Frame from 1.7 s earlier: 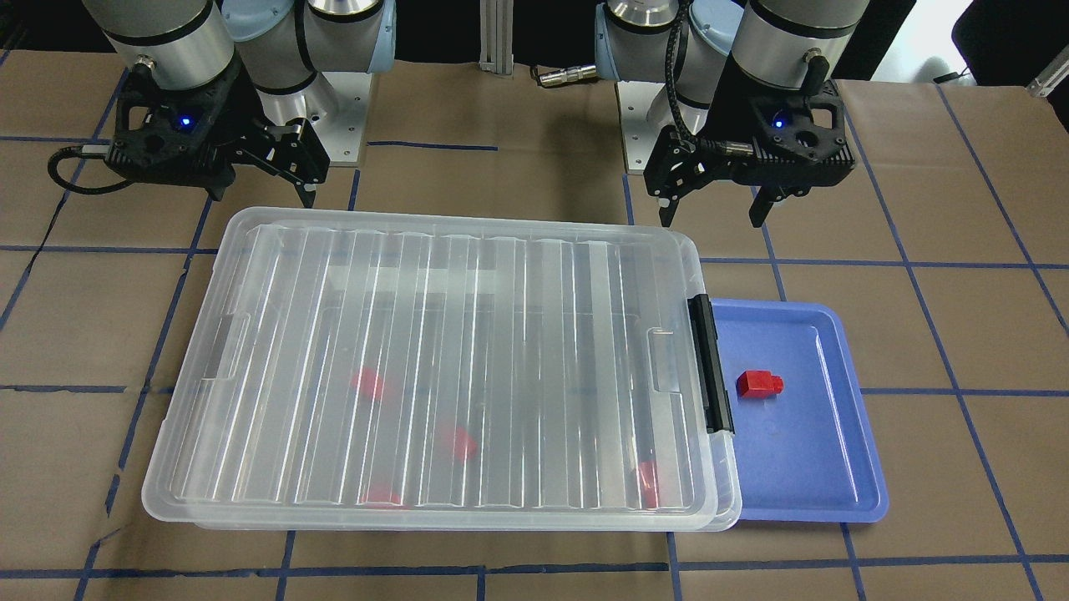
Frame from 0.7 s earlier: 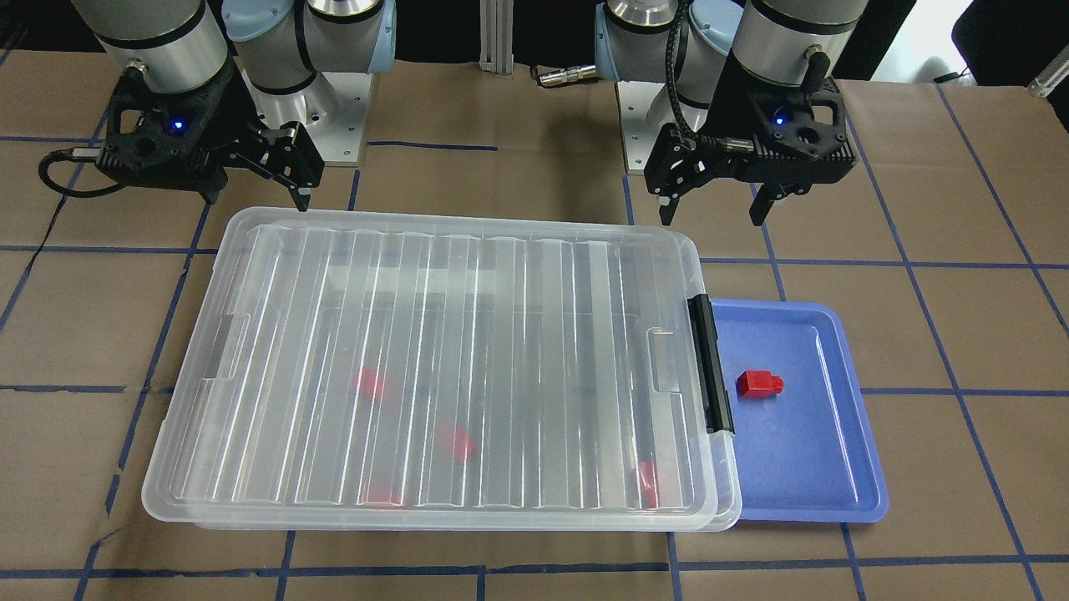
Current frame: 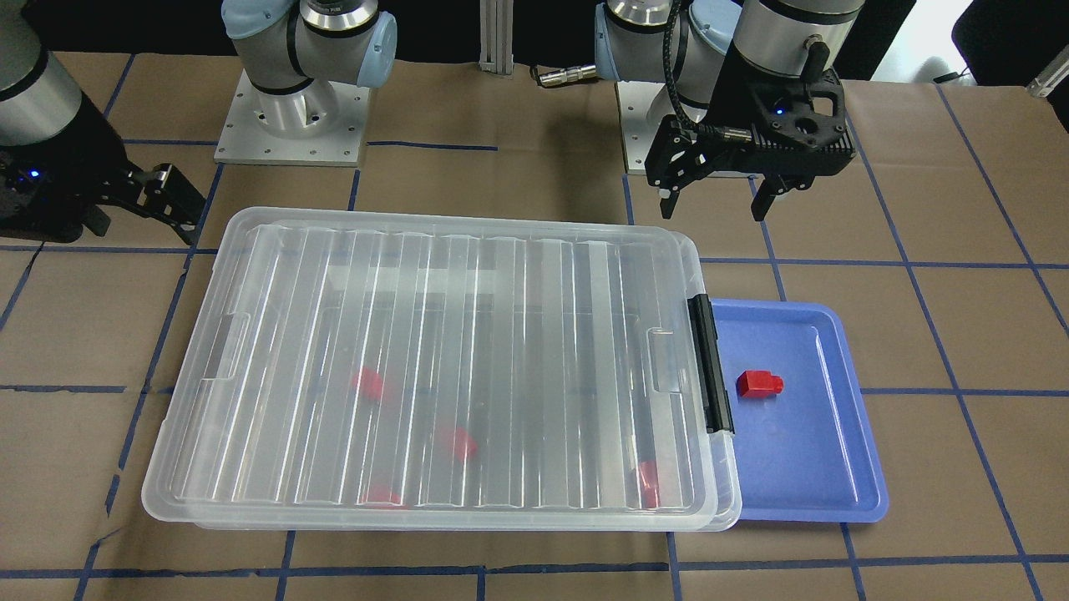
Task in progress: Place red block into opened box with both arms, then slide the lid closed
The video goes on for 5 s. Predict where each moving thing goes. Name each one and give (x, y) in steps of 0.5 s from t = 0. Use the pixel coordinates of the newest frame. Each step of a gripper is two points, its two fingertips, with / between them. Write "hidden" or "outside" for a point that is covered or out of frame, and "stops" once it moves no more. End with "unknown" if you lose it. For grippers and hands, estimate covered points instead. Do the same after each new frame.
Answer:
clear plastic lid: (449, 362) (449, 362) (449, 362) (442, 362) (418, 363) (394, 364) (351, 361) (308, 358) (274, 356) stops
robot's left gripper: (751, 217)/(667, 214) (751, 217)/(668, 213) (752, 218)/(668, 214) (754, 222)/(669, 211) (764, 242)/(684, 210) (807, 270)/(743, 218) (819, 323)/(785, 258) (810, 376)/(788, 314) (795, 398)/(779, 338) (770, 413)/(758, 356) (756, 408)/(749, 371)
robot's right gripper: (195, 236)/(112, 228) (189, 271)/(112, 262) (213, 301)/(143, 290) (226, 305)/(156, 295) (211, 316)/(138, 311) (174, 317)/(99, 313) (120, 310)/(44, 303) (72, 300)/outside (56, 294)/outside (36, 284)/outside (47, 252)/outside

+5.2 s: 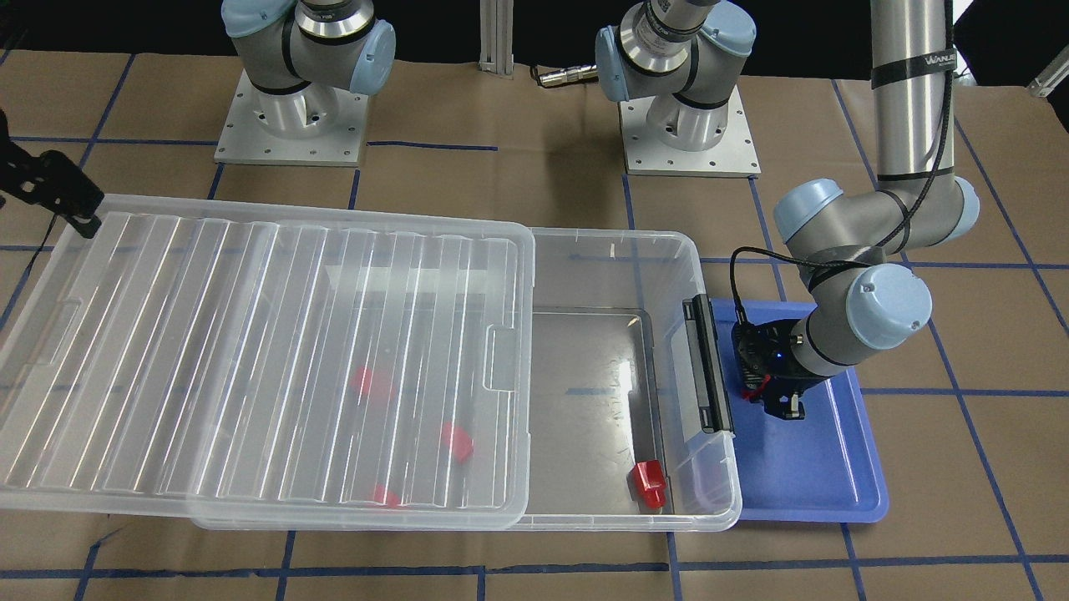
clear plastic lid: (271, 356) (271, 356) (271, 356) (271, 356) (271, 356) (271, 356) (271, 356) (271, 356) (271, 356) (271, 356) (297, 357)
red block: (760, 384) (729, 356) (698, 328) (667, 319) (637, 354) (606, 389) stops
robot's left gripper: (754, 400)/(749, 377) (766, 375)/(760, 353) (747, 333)/(739, 310) (658, 335)/(650, 312) (615, 373)/(609, 351) (602, 402)/(598, 380) (612, 410)/(600, 357) (639, 338)/(620, 274) (672, 255)/(627, 195) (711, 217)/(633, 190) (729, 211)/(646, 210)
robot's right gripper: (96, 229)/(8, 209) (237, 194)/(148, 182) (276, 188)/(187, 179) (286, 184)/(199, 176) (285, 188)/(198, 180) (253, 206)/(164, 200) (169, 233)/(81, 225) (27, 273)/outside outside outside (44, 305)/outside

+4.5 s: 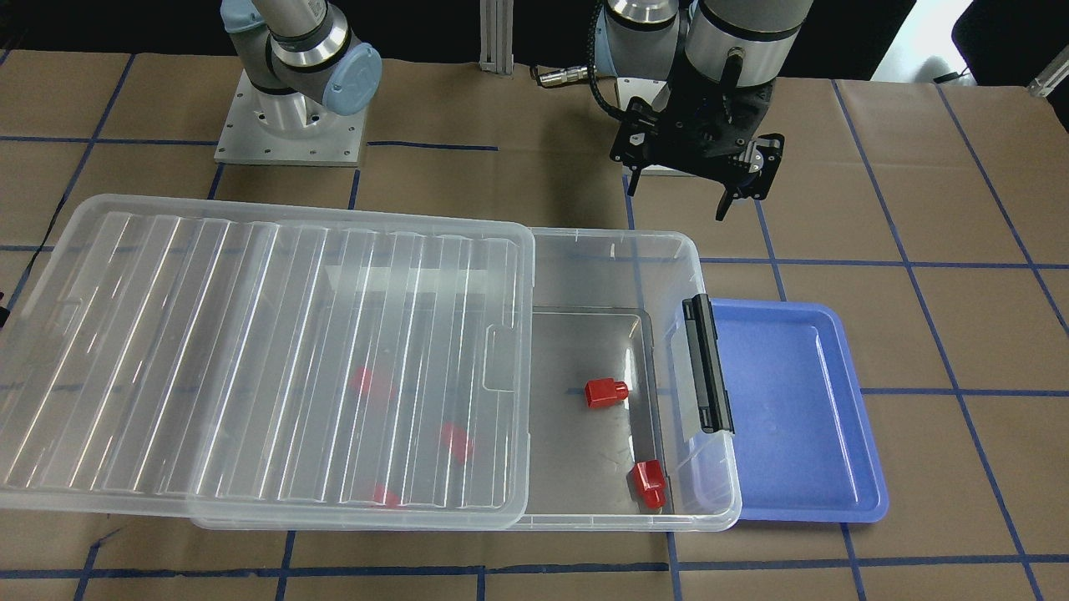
clear plastic lid: (271, 356) (300, 357) (330, 358) (365, 359) (411, 361) (434, 362) (446, 362) stops
robot's left gripper: (714, 216)/(634, 192) (731, 211)/(648, 210) (739, 211)/(656, 212) stops
robot's right gripper: (0, 320)/outside (49, 304)/outside (85, 304)/(16, 294) (134, 307)/(67, 296) (175, 306)/(109, 291) (199, 307)/(133, 292) (207, 308)/(141, 294) (198, 307)/(131, 294) (168, 272)/(90, 258) (261, 223)/(177, 216) (305, 203)/(221, 198)

